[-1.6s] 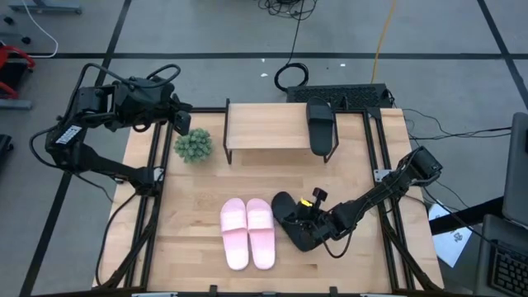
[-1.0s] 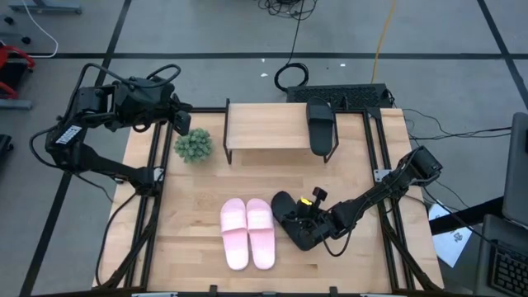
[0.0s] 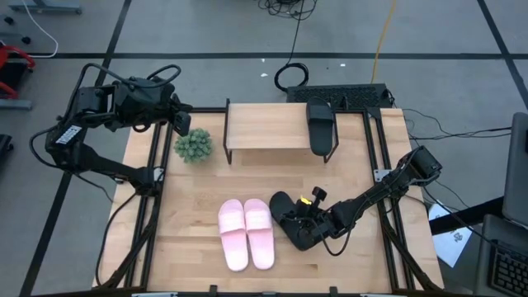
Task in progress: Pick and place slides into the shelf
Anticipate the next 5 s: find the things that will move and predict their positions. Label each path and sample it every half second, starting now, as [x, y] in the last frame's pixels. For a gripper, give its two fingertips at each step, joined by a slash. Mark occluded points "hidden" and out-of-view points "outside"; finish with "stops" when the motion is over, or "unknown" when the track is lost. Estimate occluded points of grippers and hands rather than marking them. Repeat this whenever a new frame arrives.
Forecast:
black slide sandal: [291, 221] [292, 211] [293, 200] [289, 158] [288, 133] [287, 124] [289, 120] [290, 116] [290, 117] [293, 119] [293, 122]
robot's right gripper: [294, 206]/[294, 206] [298, 201]/[298, 201] [299, 186]/[299, 186] [298, 137]/[298, 137] [301, 114]/[301, 114] [299, 109]/[299, 109] [300, 106]/[300, 106] [301, 104]/[301, 104] [302, 105]/[302, 105] [306, 105]/[306, 105] [307, 108]/[307, 108]

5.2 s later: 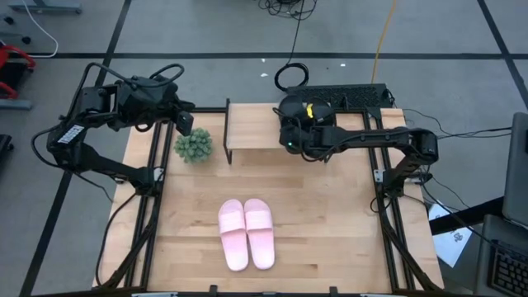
robot's right gripper: [304, 111]/[304, 111] [306, 109]/[306, 109] [307, 110]/[307, 110] [308, 114]/[308, 114] [305, 116]/[306, 115] [302, 117]/[305, 116] [301, 118]/[305, 115] [303, 115]/[307, 113] [302, 118]/[306, 115] [299, 122]/[303, 119] [299, 122]/[303, 120]

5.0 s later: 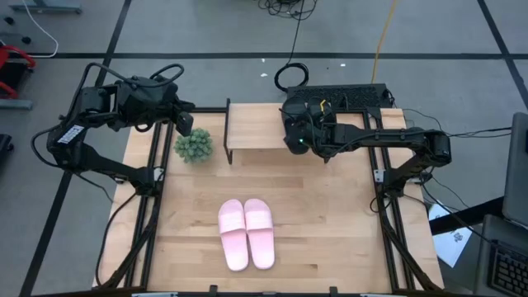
robot's left gripper: [194, 105]/[195, 106] [194, 105]/[195, 106] [199, 109]/[200, 110] [208, 150]/[209, 151] [224, 205]/[225, 206] [242, 238]/[243, 240] [237, 249]/[237, 250] [240, 239]/[241, 240] [243, 242]/[244, 244] [232, 232]/[233, 234] [225, 202]/[226, 203]
robot's right gripper: [299, 122]/[303, 120] [298, 122]/[305, 118] [290, 134]/[296, 129] [298, 158]/[300, 148] [302, 161]/[303, 150] [312, 178]/[311, 167] [318, 191]/[316, 179] [322, 201]/[319, 189] stops

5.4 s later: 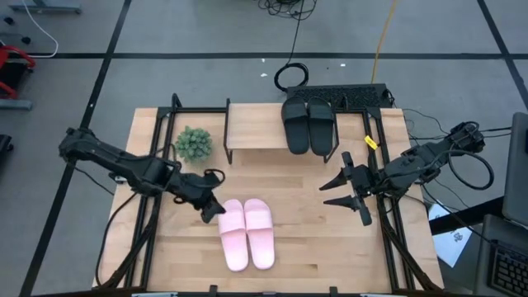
robot's left gripper: [225, 212]/[226, 213] [230, 219]/[230, 220] [231, 218]/[231, 219] [235, 213]/[235, 214] [248, 202]/[248, 202] [247, 200]/[248, 205] [230, 213]/[231, 220] [230, 219]/[231, 226] [230, 216]/[232, 223] stops

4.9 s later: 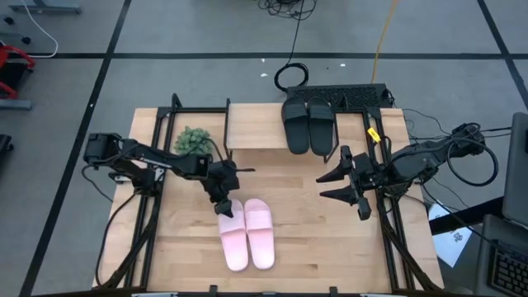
pink slide sandal: [233, 234] [235, 242] [234, 249] [231, 244] [236, 194] [247, 152] [252, 133] [254, 144] [251, 153] [252, 155] [258, 157]
robot's left gripper: [230, 212]/[232, 219] [235, 231]/[236, 236] [233, 240]/[233, 240] [229, 234]/[229, 234] [226, 182]/[226, 182] [242, 141]/[242, 141] [244, 118]/[244, 118] [249, 135]/[249, 135] [245, 144]/[245, 144] [244, 154]/[244, 154] [251, 152]/[251, 152]
robot's right gripper: [320, 194]/[317, 182] [320, 194]/[317, 182] [320, 194]/[317, 182] [320, 194]/[317, 183] [320, 193]/[317, 182] [315, 182]/[313, 170] [306, 177]/[305, 166] [304, 174]/[304, 163] [289, 175]/[289, 166] [277, 169]/[278, 159] [278, 164]/[280, 149]

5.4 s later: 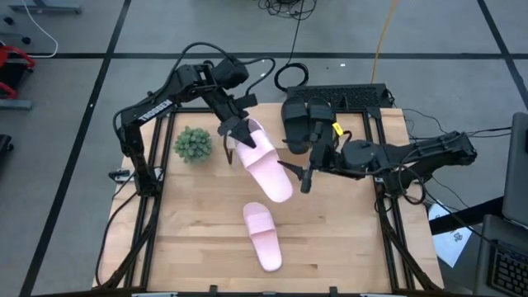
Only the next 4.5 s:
pink slide sandal: [262, 159] [268, 163] [273, 163] [276, 158] [279, 154] [282, 150] [279, 150] [262, 127] [245, 116] [239, 114]
robot's left gripper: [254, 148]/[254, 148] [259, 148]/[259, 148] [264, 154]/[264, 154] [267, 156]/[267, 156] [269, 150]/[269, 150] [269, 138]/[268, 139] [264, 106]/[264, 107] [209, 80]/[214, 84] [171, 53]/[179, 59] [171, 52]/[180, 58]
robot's right gripper: [278, 160]/[283, 141] [278, 155]/[284, 137] [279, 151]/[286, 133] [277, 149]/[283, 134] [282, 137]/[283, 136] [286, 132]/[286, 132] [288, 134]/[288, 134] [271, 114]/[271, 114] [255, 97]/[255, 97] [253, 100]/[253, 100]

